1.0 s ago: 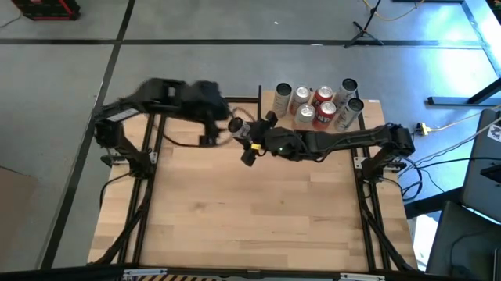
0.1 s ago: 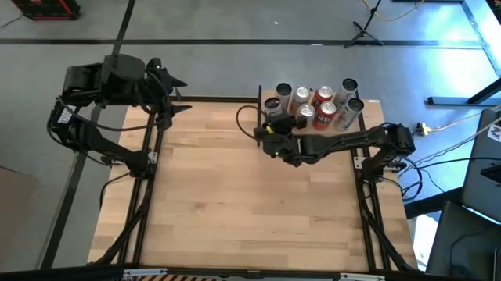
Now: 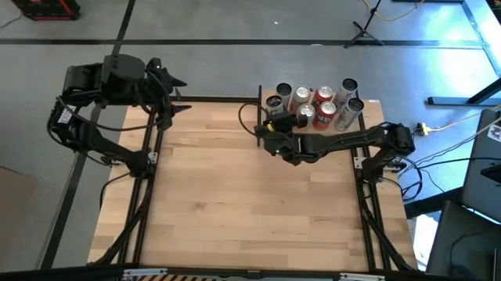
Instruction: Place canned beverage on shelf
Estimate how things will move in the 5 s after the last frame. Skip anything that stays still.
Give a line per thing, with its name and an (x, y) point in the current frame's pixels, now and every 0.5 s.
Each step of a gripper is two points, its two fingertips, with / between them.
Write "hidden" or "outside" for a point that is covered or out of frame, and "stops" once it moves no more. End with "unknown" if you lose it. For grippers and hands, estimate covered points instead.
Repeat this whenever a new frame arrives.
tall silver can with black lid: (275, 112) (276, 111) (278, 109) (277, 109) (277, 109) (279, 112) (281, 114) (280, 114) (282, 114) stops
robot's right gripper: (269, 109)/(281, 107) (271, 106)/(283, 105) (272, 105)/(286, 103) (269, 106)/(283, 104) (268, 106)/(282, 103) (268, 106)/(283, 103) (271, 104)/(287, 102) (269, 102)/(285, 99) (272, 98)/(289, 94) (273, 97)/(289, 93) (277, 92)/(293, 88)

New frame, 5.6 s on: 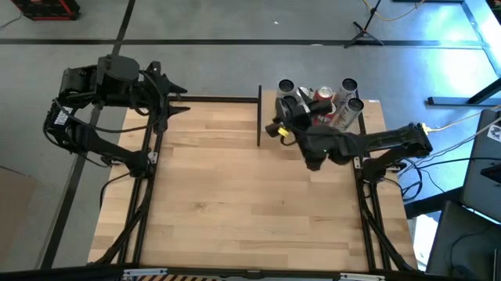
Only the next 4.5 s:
robot's left gripper: (188, 92)/(191, 108) (202, 129)/(201, 134) (207, 133)/(207, 137) (213, 141)/(214, 145) (207, 150)/(206, 155) (198, 153)/(198, 157) stops
robot's right gripper: (279, 96)/(298, 88) (264, 134)/(274, 120) (289, 136)/(289, 133) (313, 142)/(313, 139) (312, 149)/(313, 147) (310, 152)/(311, 149) stops

